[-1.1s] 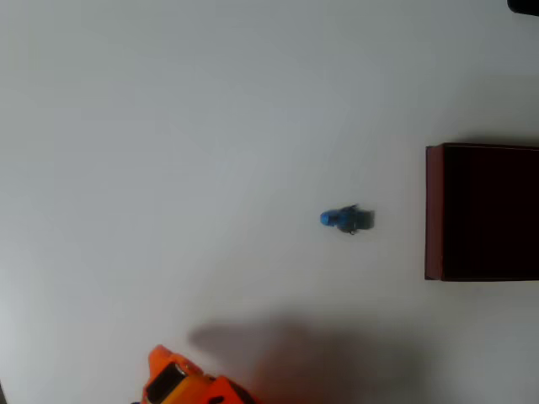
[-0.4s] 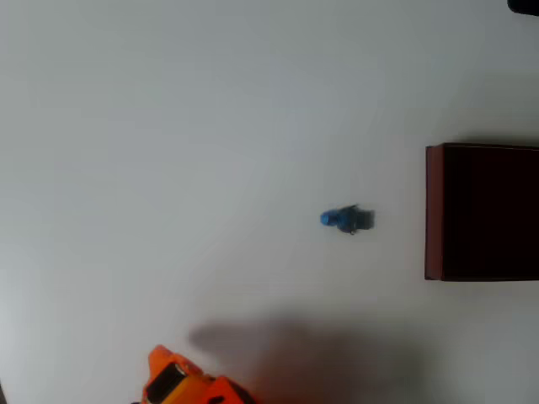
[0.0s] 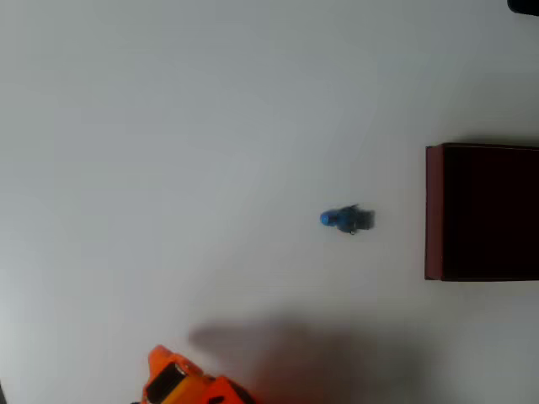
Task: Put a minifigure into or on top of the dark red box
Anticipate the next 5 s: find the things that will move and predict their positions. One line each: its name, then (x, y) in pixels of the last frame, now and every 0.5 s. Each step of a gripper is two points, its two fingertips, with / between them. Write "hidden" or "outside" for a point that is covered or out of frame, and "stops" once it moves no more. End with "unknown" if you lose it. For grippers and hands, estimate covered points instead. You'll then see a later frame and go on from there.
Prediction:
gripper: (163, 351)/(163, 350) (165, 345)/(162, 341) (190, 299)/(187, 262) (272, 246)/(271, 207) (321, 226)/(320, 190) (351, 233)/(353, 198) (359, 229)/(359, 196) (368, 242)/(370, 209) (359, 243)/(359, 211) (363, 239)/(364, 211) (367, 240)/(368, 226)

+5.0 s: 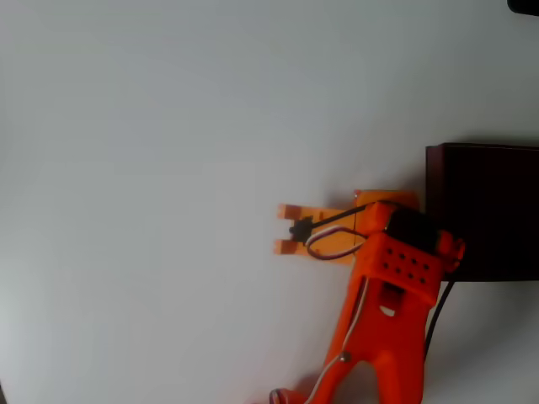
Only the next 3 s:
gripper: (367, 240)/(368, 226) (367, 238)/(368, 229) (477, 241)/(484, 234) (496, 249)/(525, 223) (368, 255)/(385, 221) (200, 305)/(192, 281) (173, 334)/(173, 334)

